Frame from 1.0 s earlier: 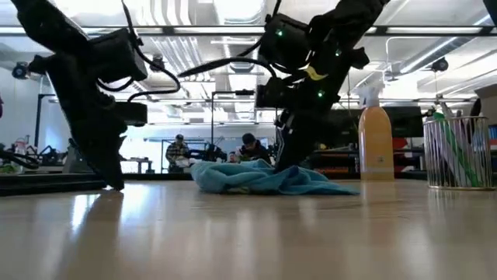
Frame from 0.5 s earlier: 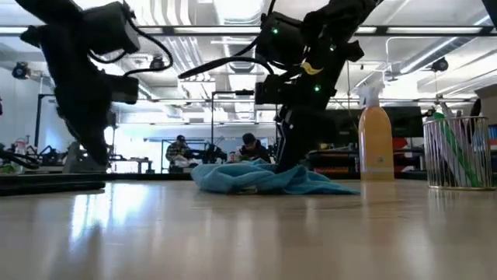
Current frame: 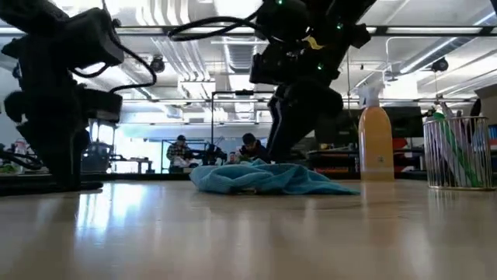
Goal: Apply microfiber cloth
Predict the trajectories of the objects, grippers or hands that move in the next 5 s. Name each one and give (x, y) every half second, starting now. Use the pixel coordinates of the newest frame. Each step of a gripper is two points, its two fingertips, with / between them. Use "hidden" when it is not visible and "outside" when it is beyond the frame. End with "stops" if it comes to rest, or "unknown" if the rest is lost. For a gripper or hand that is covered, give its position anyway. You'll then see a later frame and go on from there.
left gripper: (68, 189)/(76, 189) (78, 186)/(84, 184) (129, 134)/(132, 131) (138, 107)/(141, 103) (141, 90)/(142, 87) (133, 84)/(134, 81) (124, 73)/(126, 70) (126, 75)/(127, 72) (127, 75)/(128, 72) (123, 68)/(125, 65) (118, 61)/(120, 58)
right gripper: (276, 163)/(266, 158) (262, 158)/(255, 152) (261, 132)/(258, 129) (271, 106)/(268, 103) (305, 75)/(304, 72) (339, 57)/(338, 54) (373, 52)/(372, 49) (383, 57)/(382, 54) (393, 60)/(392, 57) (397, 57)/(396, 54) (397, 55)/(396, 52)

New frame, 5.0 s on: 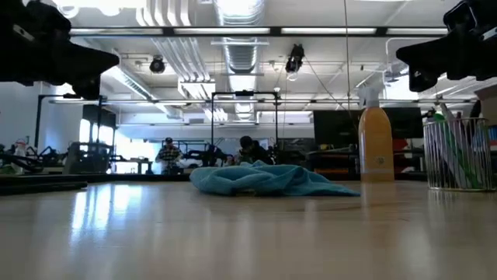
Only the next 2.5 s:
left gripper: (118, 61)/(120, 58) (116, 65)/(117, 62) (118, 80)/(118, 76) (119, 90)/(120, 87) (119, 98)/(120, 94) (119, 102)/(120, 98)

